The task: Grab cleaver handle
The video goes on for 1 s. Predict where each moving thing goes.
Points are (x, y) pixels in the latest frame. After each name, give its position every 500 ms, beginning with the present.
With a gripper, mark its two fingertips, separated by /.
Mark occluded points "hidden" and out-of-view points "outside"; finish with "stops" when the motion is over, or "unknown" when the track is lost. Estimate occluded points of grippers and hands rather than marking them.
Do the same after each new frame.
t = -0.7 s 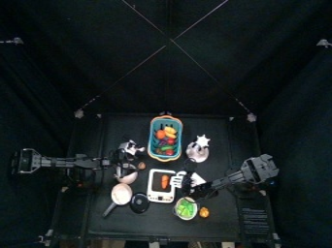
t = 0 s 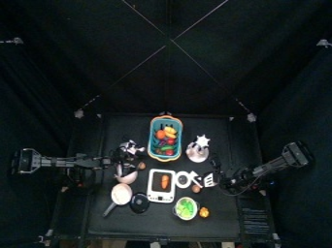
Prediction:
white slotted spatula: (213, 180) (215, 184) (214, 186)
robot's right gripper: (195, 179)/(202, 176) (203, 188)/(210, 181) (204, 189)/(211, 182)

